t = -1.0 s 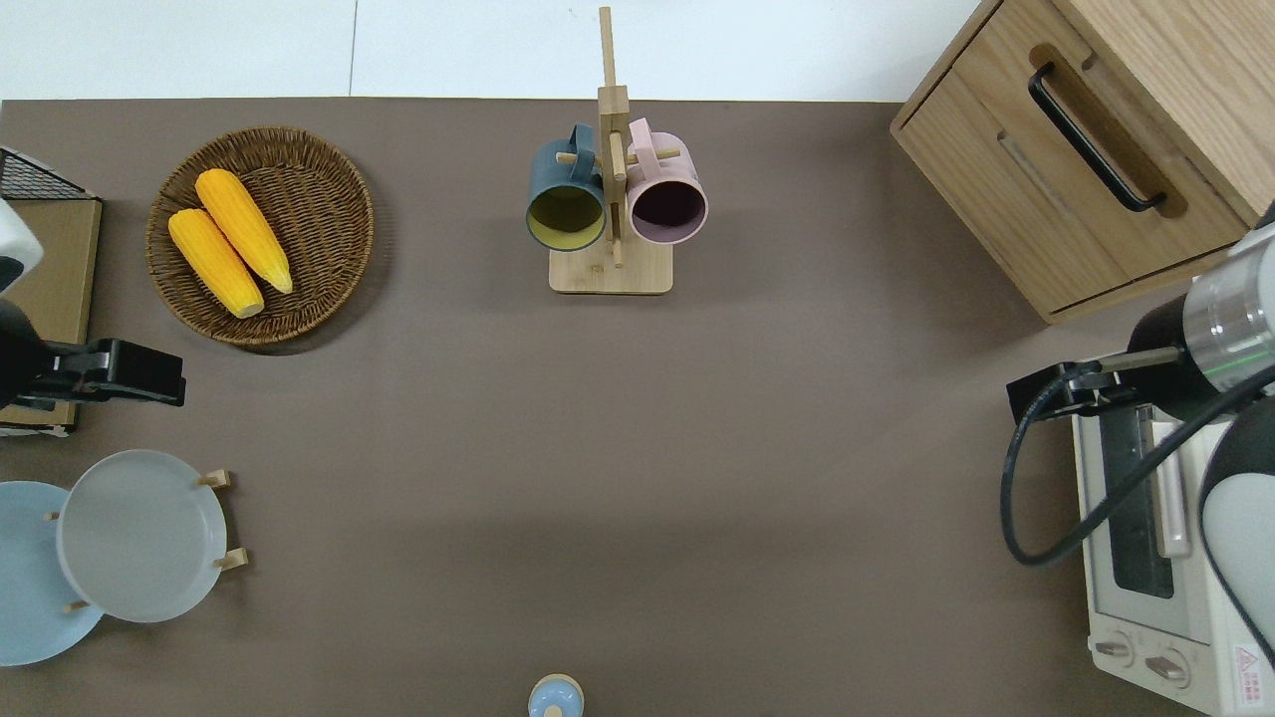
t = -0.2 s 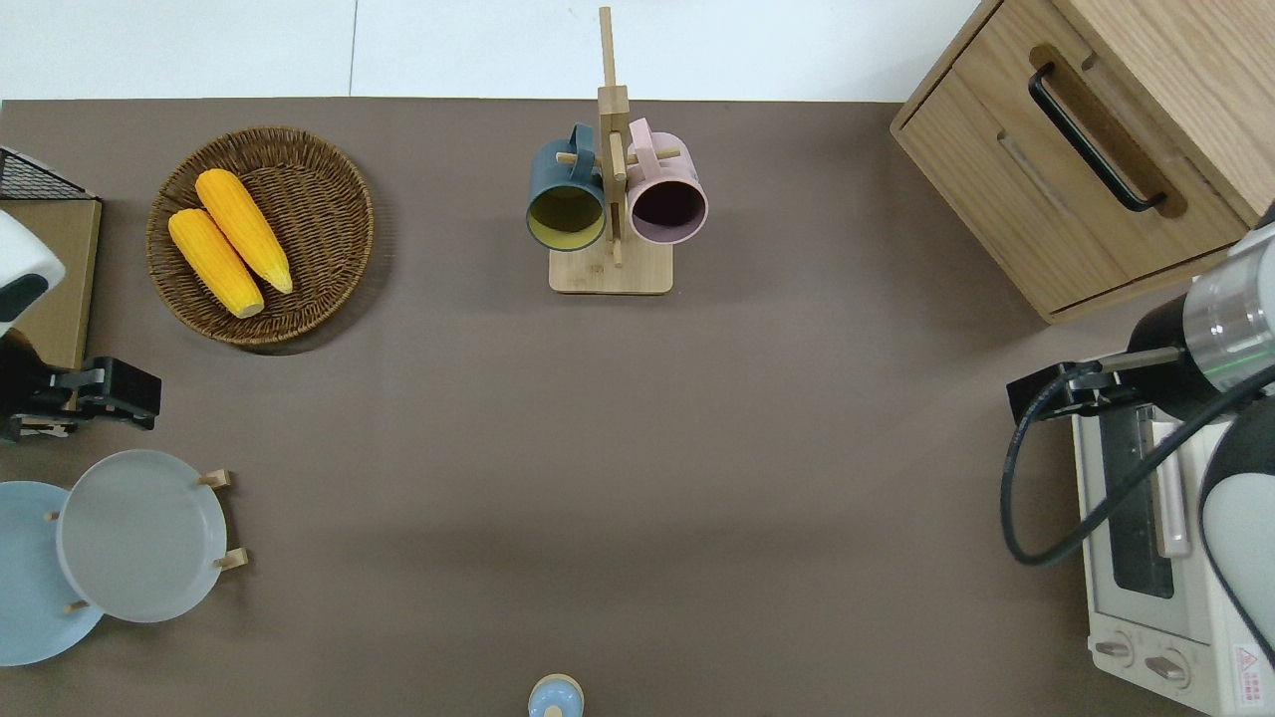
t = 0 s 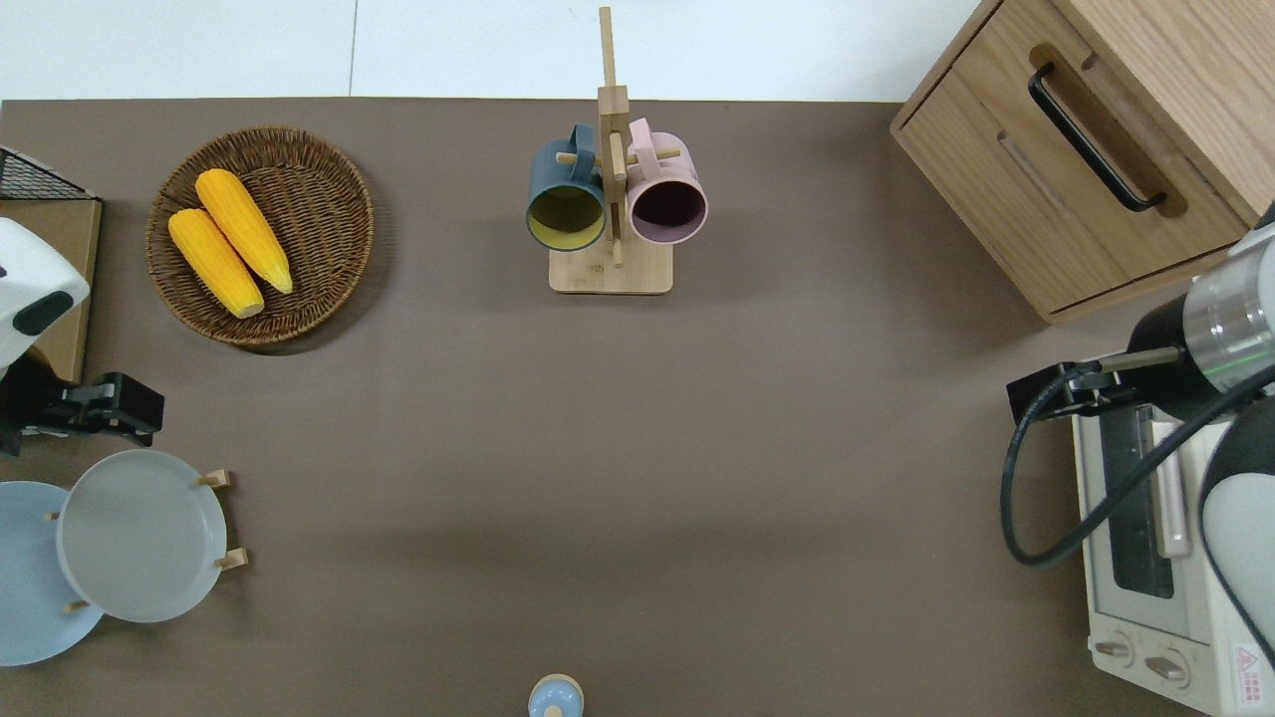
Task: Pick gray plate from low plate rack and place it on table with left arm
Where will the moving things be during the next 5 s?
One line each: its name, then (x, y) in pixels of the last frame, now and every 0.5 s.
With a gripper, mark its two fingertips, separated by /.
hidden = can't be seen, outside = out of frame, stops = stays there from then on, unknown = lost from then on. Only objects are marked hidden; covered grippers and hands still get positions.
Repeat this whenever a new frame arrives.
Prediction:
gray plate: (141, 536) (141, 536) (141, 536) (141, 536) (141, 536) (142, 533) (118, 521) (85, 512) (201, 507) (301, 501) (354, 507)
robot's left gripper: (142, 432)/(18, 443) (131, 463)/(17, 466) (103, 495)/outside (106, 526)/(1, 533) (108, 542)/(52, 545) (98, 540)/(82, 541) (70, 527)/(57, 528) (35, 524)/(21, 525) (149, 516)/(138, 519) (259, 505)/(250, 508) (335, 525)/(326, 528)

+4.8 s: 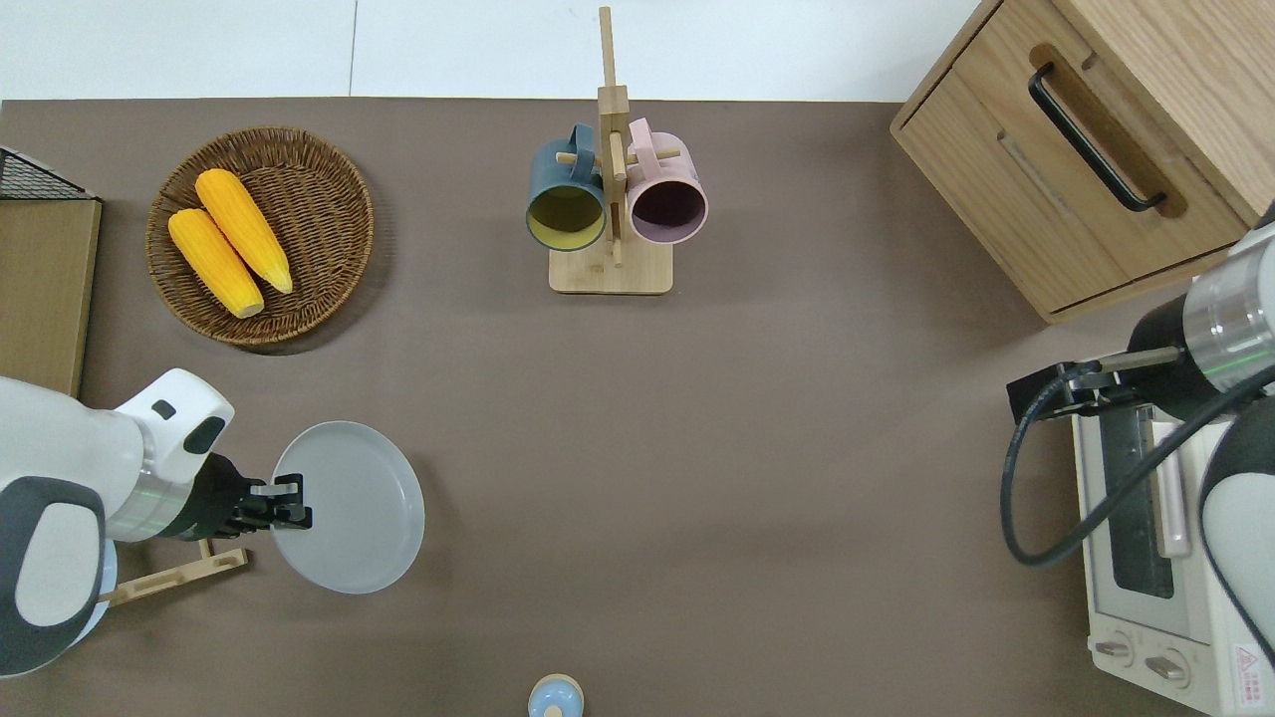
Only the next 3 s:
gray plate: (347, 506) (364, 508) (382, 510) (399, 511) stops
robot's left gripper: (311, 520)/(302, 522) (353, 527)/(344, 529) (378, 518)/(329, 531) (367, 506)/(290, 524) (331, 486)/(247, 500) (240, 441)/(143, 462) (185, 439)/(74, 462)

